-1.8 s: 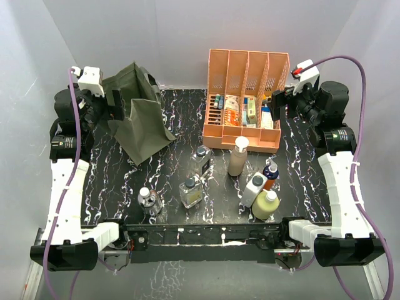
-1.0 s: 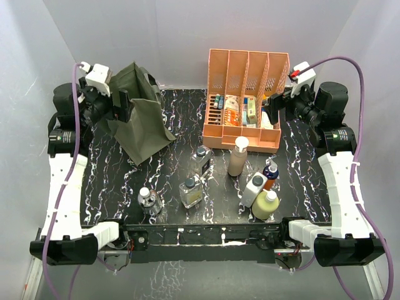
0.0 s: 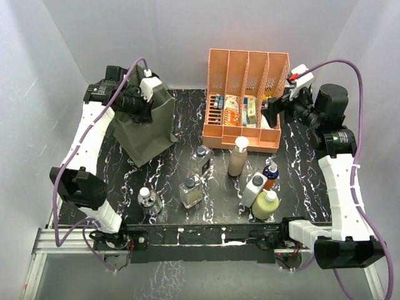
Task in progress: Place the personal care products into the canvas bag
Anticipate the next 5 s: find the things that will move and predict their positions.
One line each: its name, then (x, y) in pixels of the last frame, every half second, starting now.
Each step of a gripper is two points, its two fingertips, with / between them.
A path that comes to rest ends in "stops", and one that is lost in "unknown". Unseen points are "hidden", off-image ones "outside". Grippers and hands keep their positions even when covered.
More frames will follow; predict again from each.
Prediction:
olive canvas bag: (143, 119) (154, 125) (161, 129) stops
silver bottle with white cap: (149, 201) (149, 201) (149, 201) (149, 201) (149, 201) (149, 201) (149, 201) (149, 201) (151, 197) (156, 173) (158, 129)
robot's left gripper: (152, 121)/(153, 122) (164, 139)/(165, 140) (162, 132)/(164, 136) (141, 128)/(154, 154) (136, 178)/(143, 201) (140, 186)/(142, 206) (145, 185)/(147, 200) (147, 187)/(148, 201) (148, 189)/(149, 196) (153, 163)/(155, 170) (152, 101)/(157, 107)
robot's right gripper: (262, 109)/(286, 95) (260, 112)/(283, 98) (260, 113)/(282, 99) (259, 113)/(281, 99) (260, 113)/(282, 99) (260, 115)/(282, 103) stops

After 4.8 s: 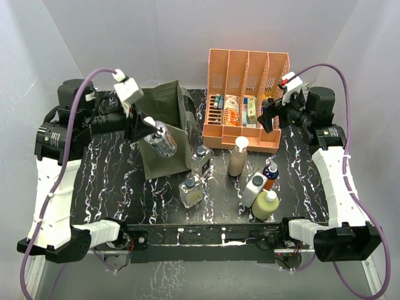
silver bottle with white cap: (160, 138) (154, 111) (155, 107) (160, 121) (163, 124) (164, 127) hidden hidden hidden (165, 131) (165, 131)
robot's left gripper: (154, 121)/(158, 128) (141, 68)/(148, 71) (149, 90)/(156, 92) (158, 106)/(163, 110) (165, 109)/(169, 113) (164, 109)/(169, 112) (165, 114)/(169, 117) (166, 115)/(171, 118) (163, 108)/(176, 117) (153, 89)/(172, 101) (162, 103)/(177, 123)

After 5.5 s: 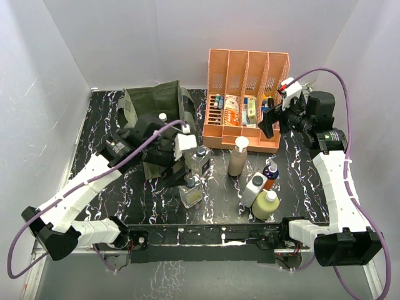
clear square bottle with yellow label: (191, 193) (191, 193) (191, 193) (188, 183) (186, 173) (184, 159) (171, 132) (157, 106) (147, 113) (145, 119) (146, 124)
robot's left gripper: (184, 160)/(188, 184) (188, 177)/(192, 199) (189, 181)/(191, 195) (189, 181)/(192, 196) (188, 183)/(190, 193) (183, 150)/(184, 162) (159, 90)/(168, 102) (151, 88)/(161, 97) (146, 99)/(155, 107) (139, 106)/(150, 110) (142, 108)/(153, 111)

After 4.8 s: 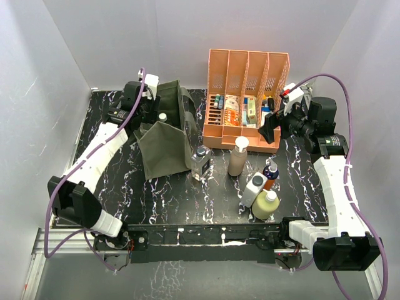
clear square bottle with yellow label: (146, 124) (147, 124) (148, 126) hidden hidden hidden hidden hidden hidden hidden (156, 127)
robot's left gripper: (141, 111)/(152, 114) (144, 107)/(155, 109) (144, 111)/(155, 111) (147, 116)/(157, 116) (149, 115)/(160, 116) (153, 118)/(163, 118) (154, 119)/(164, 121) (154, 122)/(164, 124) (154, 123)/(165, 125) (153, 117)/(169, 120) (149, 109)/(170, 113)

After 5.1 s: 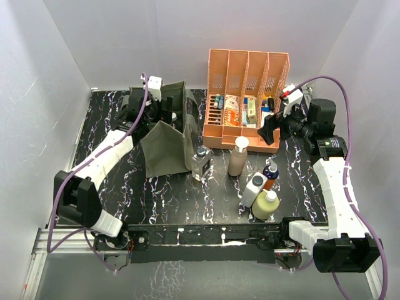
clear square bottle with black label: (201, 163) (201, 163) (201, 163) (201, 163) (201, 163) (201, 163) (202, 163) (202, 163) (203, 163) (201, 158) (187, 132)
robot's left gripper: (148, 107)/(170, 111) (147, 93)/(171, 100) (167, 86)/(185, 105) (208, 135)/(215, 159) (204, 142)/(214, 164) (199, 145)/(209, 165) (197, 152)/(206, 169) (201, 159)/(208, 173) (205, 157)/(211, 167) (206, 160)/(211, 169) (212, 141)/(216, 152)

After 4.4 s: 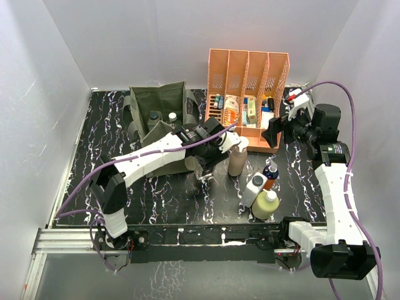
clear square bottle with black label: (204, 163) (190, 137) (176, 111) (160, 91) (151, 96) (143, 102) (135, 106) (142, 112) (145, 114) stops
robot's left gripper: (205, 158)/(210, 167) (210, 150)/(214, 160) (203, 100)/(211, 112) (148, 80)/(161, 85) (137, 97)/(149, 99) (132, 99)/(145, 99) (125, 95)/(138, 95) (135, 99)/(147, 100) (140, 99)/(152, 101) stops

